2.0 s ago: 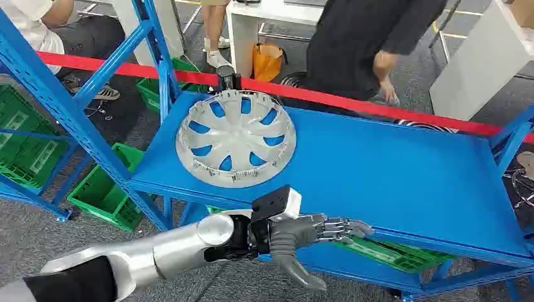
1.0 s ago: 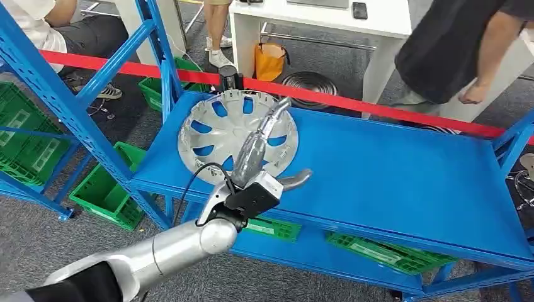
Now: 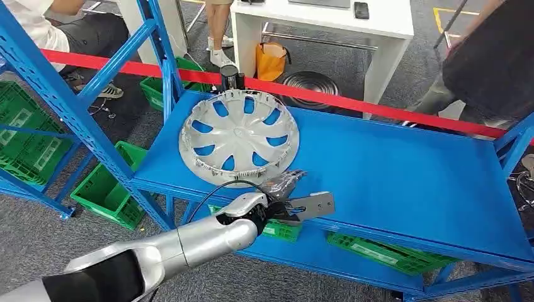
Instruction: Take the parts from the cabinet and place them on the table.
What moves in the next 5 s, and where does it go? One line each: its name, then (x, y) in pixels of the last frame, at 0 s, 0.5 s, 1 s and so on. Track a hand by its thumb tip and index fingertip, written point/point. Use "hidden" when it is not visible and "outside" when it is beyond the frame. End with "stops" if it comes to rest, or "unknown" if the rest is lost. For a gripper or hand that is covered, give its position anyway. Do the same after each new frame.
left robot hand: (299, 219)/(305, 173) (298, 212)/(298, 168) (321, 221)/(322, 168) (307, 207)/(307, 160) (292, 192)/(291, 152) (282, 185)/(281, 149) (279, 189)/(279, 154) (272, 186)/(272, 156) (271, 185)/(272, 157) (273, 186)/(276, 158) (276, 188)/(277, 158)

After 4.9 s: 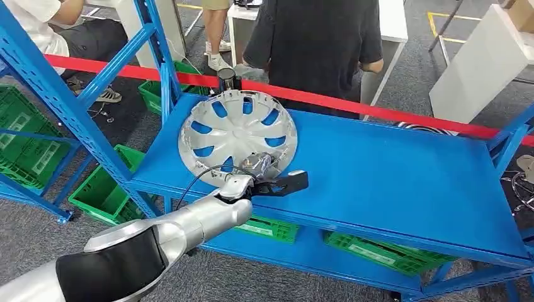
silver plastic hubcap: (238, 139) (239, 139) (249, 150) (260, 161) (267, 168) stops
left robot hand: (276, 188)/(277, 158) (277, 187)/(279, 159) (284, 192)/(286, 164) (291, 197)/(293, 168) (280, 180)/(278, 150) (274, 168)/(273, 139) (277, 175)/(254, 119) (290, 206)/(283, 162) (306, 243)/(324, 221) (304, 242)/(325, 221) (299, 232)/(317, 206)

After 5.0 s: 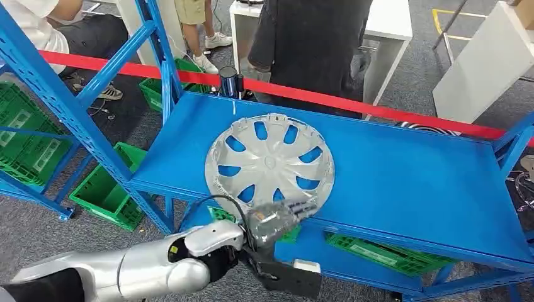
silver plastic hubcap: (270, 169) (270, 169) (270, 169) (269, 169) (268, 165) (267, 161) (263, 158) (265, 154) (269, 147) (274, 136) (268, 118)
left robot hand: (299, 232)/(317, 206) (294, 232)/(309, 207) (289, 231)/(301, 208) (282, 225)/(291, 202) (278, 215)/(283, 189) (276, 209)/(279, 180) (274, 209)/(276, 187) (275, 208)/(277, 186) (280, 208)/(279, 185) (284, 207)/(282, 183) (277, 195)/(271, 175)

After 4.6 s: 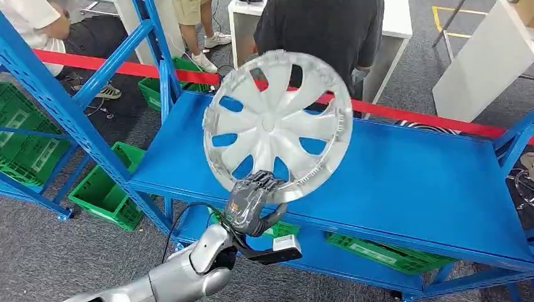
silver plastic hubcap: (277, 127) (266, 116) (254, 105) (257, 144) (273, 144) (259, 136) (240, 126) (225, 124) (219, 125) stops
left robot hand: (285, 204)/(284, 181) (275, 193)/(268, 173) (266, 181)/(252, 165) (261, 185)/(268, 160) (256, 198)/(279, 159) (245, 194)/(272, 153) (229, 194)/(256, 148) (214, 193)/(240, 144) (206, 190)/(232, 141) stops

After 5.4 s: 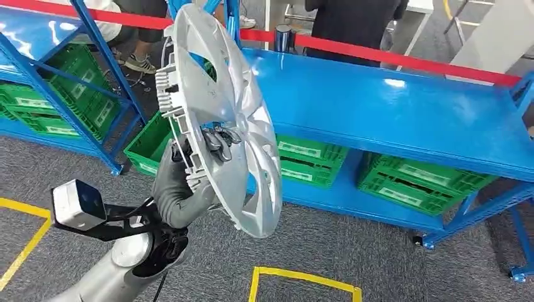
silver plastic hubcap: (223, 121) (224, 119) (228, 119) (225, 125) (222, 128) (220, 130) (219, 130) (218, 130) (213, 128) (199, 130) (188, 125)
left robot hand: (214, 187)/(239, 139) (214, 187)/(241, 141) (218, 186)/(245, 140) (215, 192)/(241, 145) (210, 197)/(238, 149) (208, 198)/(236, 150) (208, 199)/(236, 152) (207, 198)/(235, 150) (204, 194)/(231, 147) (191, 189)/(216, 144) (178, 191)/(204, 141)

